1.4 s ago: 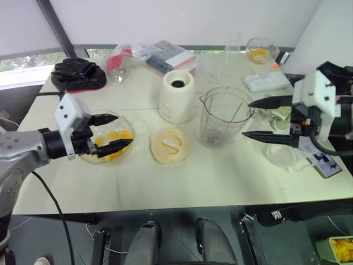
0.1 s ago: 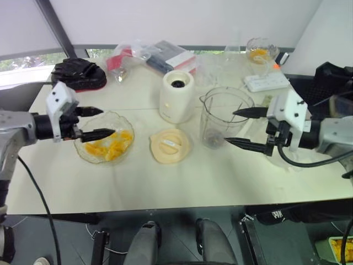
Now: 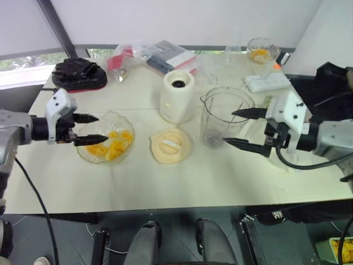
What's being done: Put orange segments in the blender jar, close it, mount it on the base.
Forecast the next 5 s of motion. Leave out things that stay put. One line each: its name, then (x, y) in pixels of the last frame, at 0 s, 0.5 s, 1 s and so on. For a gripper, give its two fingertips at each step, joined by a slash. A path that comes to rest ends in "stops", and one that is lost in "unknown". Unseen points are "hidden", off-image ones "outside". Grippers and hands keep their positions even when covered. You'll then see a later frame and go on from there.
orange segment: (113, 151) (111, 151) (109, 150) (105, 132) (113, 89) (189, 47) (230, 80) (230, 128) (225, 137) stops
left gripper: (109, 138)/(99, 119) (111, 143)/(104, 131) (113, 148)/(109, 143) (110, 135)/(107, 133) (119, 95)/(117, 93) (194, 55)/(191, 51) (232, 86)/(230, 82) (247, 103)/(241, 87) (231, 96)/(224, 79) (203, 124)/(195, 109) (201, 145)/(193, 129)
right gripper: (222, 139)/(231, 113) (221, 144)/(231, 119) (220, 148)/(232, 124) (217, 150)/(229, 126) (213, 150)/(223, 126) (212, 159)/(225, 136) (224, 168)/(243, 150) (237, 170)/(260, 155) (263, 161)/(291, 151) (298, 153)/(328, 152) (312, 164)/(341, 168)

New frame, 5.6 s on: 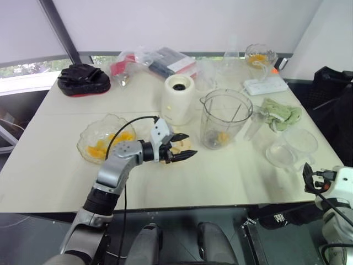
clear plastic measuring cup: (292, 148) (293, 148) (294, 148) (296, 148) (296, 147) (300, 146) (304, 145) (320, 114) (304, 65) (277, 71) (270, 76)
left gripper: (197, 151)/(189, 136) (196, 151)/(188, 136) (195, 153)/(186, 138) (195, 156)/(187, 140) (195, 157)/(186, 141) (193, 158)/(185, 142) (190, 159)/(182, 143) (188, 160)/(181, 144) (186, 162)/(179, 146) (185, 157)/(176, 142) (189, 143)/(178, 130)
right gripper: (306, 162)/(336, 168) (305, 158)/(331, 162) (306, 161)/(328, 162) (312, 157)/(323, 160) (311, 156)/(319, 158) (312, 154)/(321, 156) (315, 152)/(322, 153) (331, 125)/(337, 126) (323, 75)/(329, 76) (300, 78)/(305, 76) (289, 87)/(293, 82)

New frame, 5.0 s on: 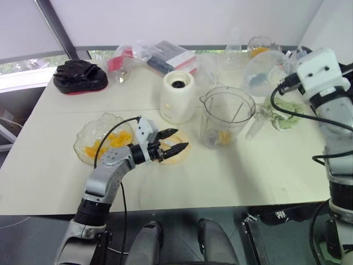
clear plastic measuring cup: (270, 76) (269, 85) (280, 90) (311, 118) (313, 136) (304, 142) stops
left gripper: (189, 143)/(178, 130) (189, 144)/(178, 130) (189, 144)/(178, 131) (187, 145)/(177, 132) (185, 147)/(175, 133) (181, 150)/(172, 135) (180, 150)/(171, 135) (168, 145)/(163, 131) (164, 150)/(165, 135) (168, 151)/(169, 139) (169, 148)/(169, 144)
right gripper: (289, 87)/(293, 82) (287, 90)/(291, 85) (300, 97)/(306, 94) (324, 128)/(330, 129) (322, 150)/(329, 152) (316, 155)/(324, 156) (307, 161)/(331, 164) (277, 157)/(304, 160) (257, 147)/(282, 146) (257, 146)/(284, 145) (256, 143)/(284, 141)

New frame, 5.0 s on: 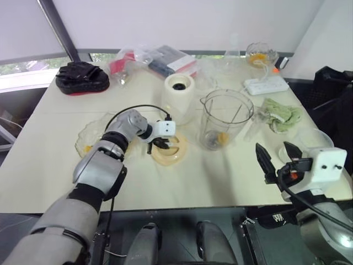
orange segment: (224, 137) (224, 137) (224, 137) (224, 137) (224, 137) (210, 147) (202, 153) stops
pale yellow blender lid: (169, 148) (176, 140) (180, 130) (171, 129) (156, 120) (141, 85) (173, 82) (207, 97) (208, 108) (202, 118) (200, 123)
clear blender jar: (224, 118) (224, 118) (224, 118) (224, 118) (224, 119) (210, 125) (198, 134) stops
left gripper: (169, 148)/(169, 144) (177, 141)/(176, 135) (180, 132)/(179, 125) (171, 131)/(170, 124) (156, 122)/(153, 114) (141, 88)/(137, 78) (172, 86)/(168, 75) (206, 99)/(204, 88) (207, 111)/(208, 101) (201, 121)/(204, 111) (199, 125)/(202, 116)
right gripper: (256, 143)/(284, 141) (260, 137)/(287, 139) (253, 131)/(278, 134) (249, 124)/(272, 125) (249, 120)/(259, 121) (239, 126)/(248, 128) (226, 130)/(236, 131) (228, 134)/(239, 135) (227, 133)/(238, 134) stops

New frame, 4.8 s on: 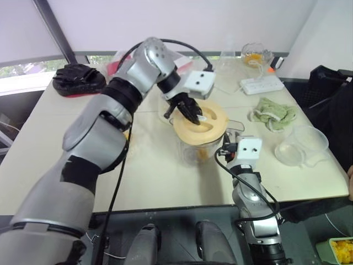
pale yellow blender lid: (200, 122) (199, 124) (200, 126) (200, 127) (200, 123) (199, 119) (199, 118) (200, 117) (196, 121) (191, 126) (194, 124)
left gripper: (200, 124)/(202, 115) (199, 126)/(201, 117) (200, 127)/(200, 118) (201, 128)/(199, 118) (202, 123)/(199, 115) (201, 118)/(199, 112) (202, 116)/(199, 111) (202, 116)/(198, 109) (197, 121)/(195, 113) (191, 128)/(192, 119) (194, 125)/(194, 116)
right gripper: (226, 132)/(237, 132) (224, 133)/(236, 134) (224, 133)/(235, 134) (224, 133)/(236, 134) (226, 131)/(238, 131) (228, 129)/(241, 130) (229, 128)/(242, 129) (230, 127)/(243, 129) (228, 126)/(241, 128) stops

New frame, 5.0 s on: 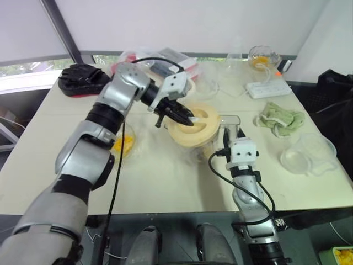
orange segment: (207, 151) (207, 152) (207, 152) (208, 152) (212, 150) (215, 147) (213, 147) (213, 148) (213, 148) (217, 138) (218, 101)
pale yellow blender lid: (194, 124) (196, 123) (196, 123) (198, 122) (205, 117) (212, 113) (212, 114) (213, 117) (212, 117) (219, 104) (224, 57)
clear blender jar: (197, 135) (198, 135) (199, 135) (200, 135) (206, 132) (211, 130) (211, 129) (211, 130) (210, 130) (217, 119) (220, 77)
left gripper: (194, 125)/(194, 116) (196, 123)/(195, 114) (196, 125)/(196, 111) (200, 115)/(198, 98) (184, 107)/(176, 96) (166, 114)/(154, 105) (169, 124)/(156, 114) stops
right gripper: (226, 127)/(240, 128) (227, 127)/(241, 128) (227, 126)/(242, 128) (229, 126)/(243, 128) (234, 125)/(249, 127) (237, 123)/(255, 125) (233, 129)/(257, 128) (231, 138)/(255, 133) (236, 133)/(250, 132) (244, 123)/(255, 124) (251, 81)/(263, 82)

